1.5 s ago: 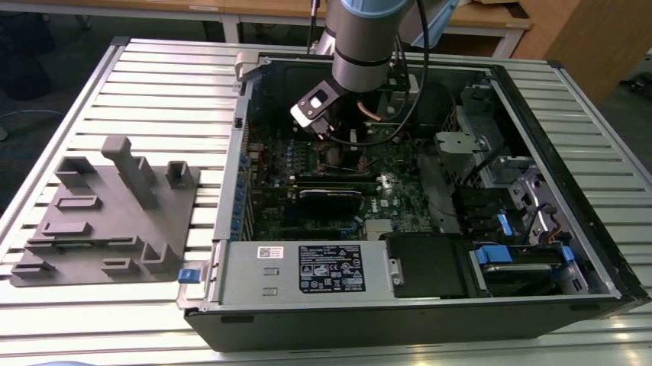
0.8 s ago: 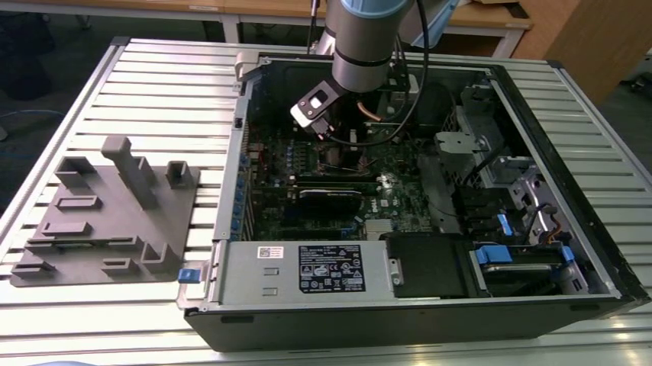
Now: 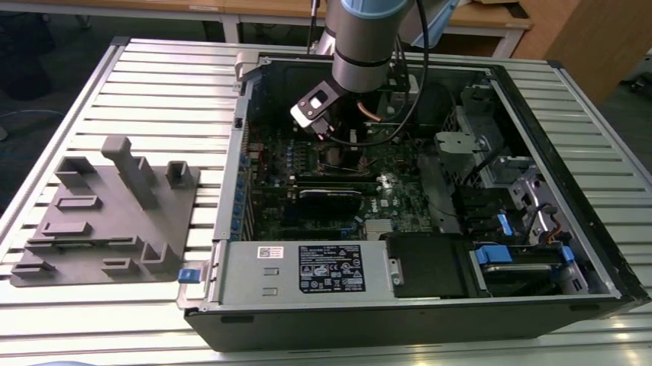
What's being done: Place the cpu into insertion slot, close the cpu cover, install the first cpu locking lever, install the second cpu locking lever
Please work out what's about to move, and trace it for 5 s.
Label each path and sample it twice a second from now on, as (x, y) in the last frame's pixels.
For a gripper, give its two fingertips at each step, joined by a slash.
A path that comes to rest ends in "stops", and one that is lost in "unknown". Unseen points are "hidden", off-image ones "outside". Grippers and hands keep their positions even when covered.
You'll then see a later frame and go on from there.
gripper: (344, 176)/(342, 156) (344, 177)/(342, 155) (344, 176)/(342, 154) (345, 172)/(342, 150) (345, 169)/(343, 147) (346, 169)/(343, 147) (346, 169)/(343, 147) (345, 165)/(343, 152) (344, 161)/(344, 157) stops

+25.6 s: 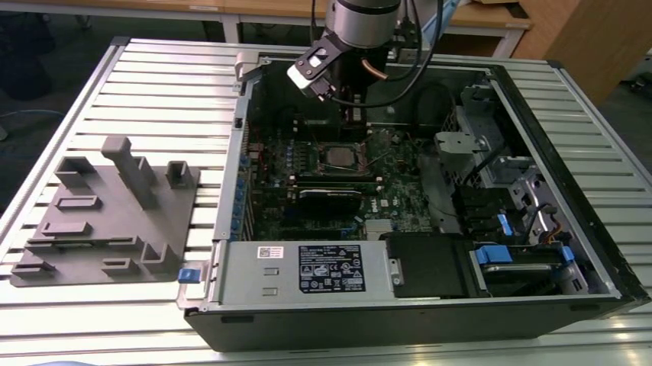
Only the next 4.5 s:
gripper: (346, 143)/(346, 143) (347, 140)/(347, 140) (347, 140)/(347, 140) (348, 140)/(348, 140) (353, 140)/(353, 140) (358, 140)/(358, 140) (365, 140)/(365, 140) (373, 140)/(373, 140) (381, 141)/(381, 140) (390, 141)/(389, 140)

